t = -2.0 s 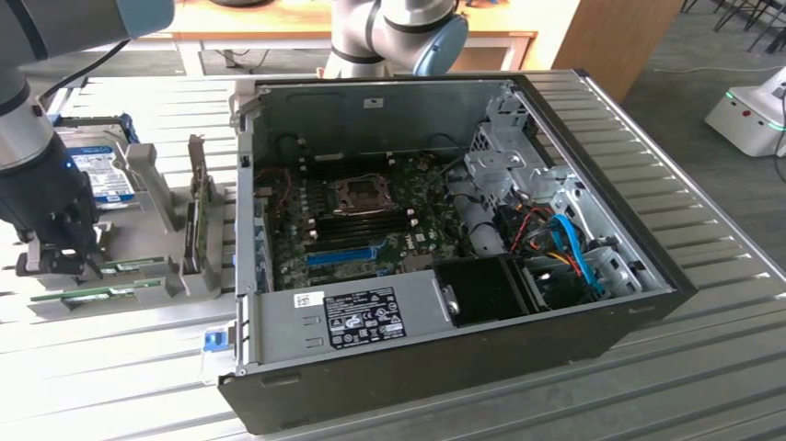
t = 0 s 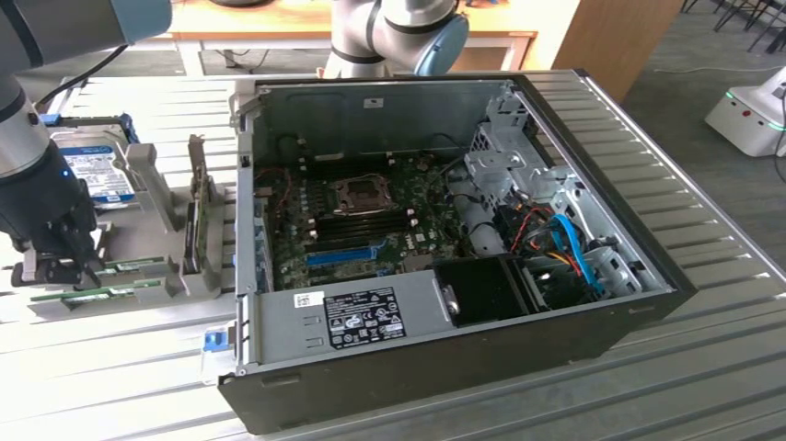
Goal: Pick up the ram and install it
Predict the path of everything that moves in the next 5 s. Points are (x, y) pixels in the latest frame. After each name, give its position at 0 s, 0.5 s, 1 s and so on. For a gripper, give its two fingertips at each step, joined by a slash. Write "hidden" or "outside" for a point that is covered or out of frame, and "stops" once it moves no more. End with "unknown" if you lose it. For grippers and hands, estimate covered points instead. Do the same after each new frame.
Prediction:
black robot gripper: (85, 289)/(91, 271) (87, 291)/(93, 273) (90, 293)/(95, 275) (92, 295)/(98, 277) (95, 296)/(100, 279) (95, 296)/(100, 279) (96, 295)/(101, 278) (97, 295)/(102, 278) (101, 295)/(106, 278) (106, 294)/(111, 277) (109, 294)/(114, 277)

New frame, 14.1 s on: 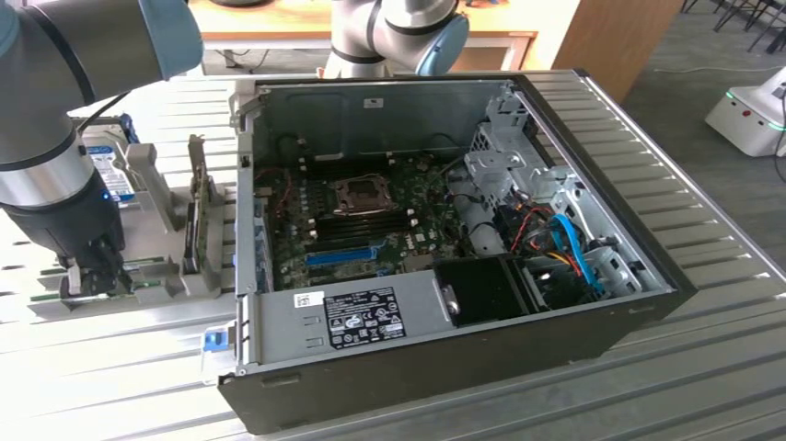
green RAM stick: (97, 294) (97, 293) (96, 293) (96, 292) (96, 292) (95, 291) (93, 289) (91, 287) (89, 285) (87, 282) (85, 279)
black robot gripper: (118, 295)/(119, 290) (118, 295)/(119, 290) (117, 294)/(119, 289) (117, 294)/(118, 289) (117, 293)/(118, 288) (116, 292)/(117, 287) (114, 289)/(115, 285) (112, 287)/(114, 282) (111, 285)/(112, 280) (109, 282)/(110, 277) (107, 278)/(108, 273)

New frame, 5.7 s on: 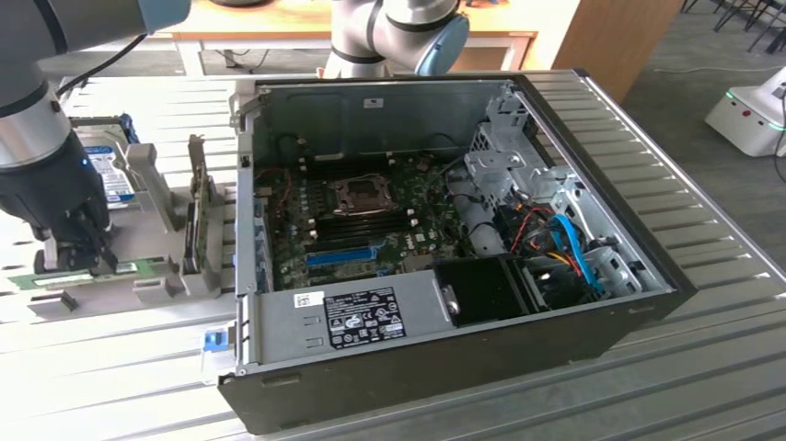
green RAM stick: (81, 274) (78, 271) (74, 267) (70, 263) (65, 255) (59, 246) (54, 238) (48, 230) (42, 224) (37, 218) (32, 211)
black robot gripper: (103, 273)/(104, 268) (100, 270)/(101, 265) (96, 266)/(97, 261) (92, 261)/(93, 256) (86, 252)/(88, 248) (80, 244)/(82, 239) (74, 235)/(76, 231) (68, 229)/(71, 224) (63, 222)/(66, 217) (58, 215)/(60, 210) (53, 208)/(55, 203)

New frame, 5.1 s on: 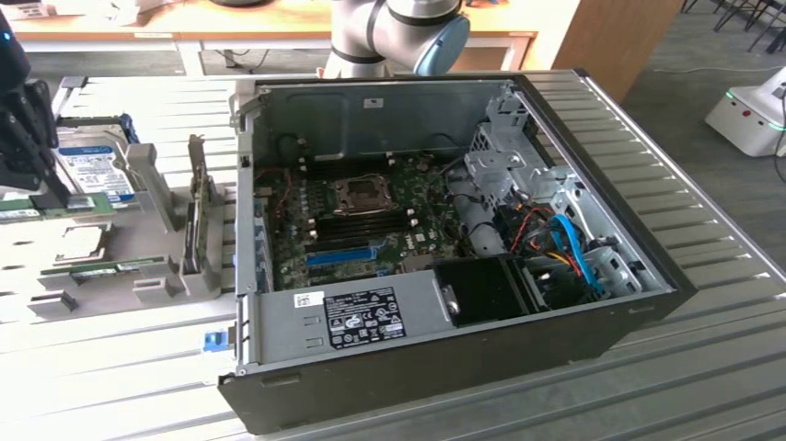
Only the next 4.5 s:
green RAM stick: (31, 209) (27, 204) (23, 198) (18, 192) (13, 186) (10, 181) (8, 177) (12, 177) (16, 176) (20, 175)
black robot gripper: (52, 207)/(54, 202) (47, 201)/(50, 197) (43, 196)/(46, 191) (38, 190)/(41, 185) (34, 184)/(36, 179) (31, 179)/(33, 174) (29, 175)/(32, 170) (34, 175)/(36, 170) (38, 174)/(41, 169) (42, 174)/(44, 169)

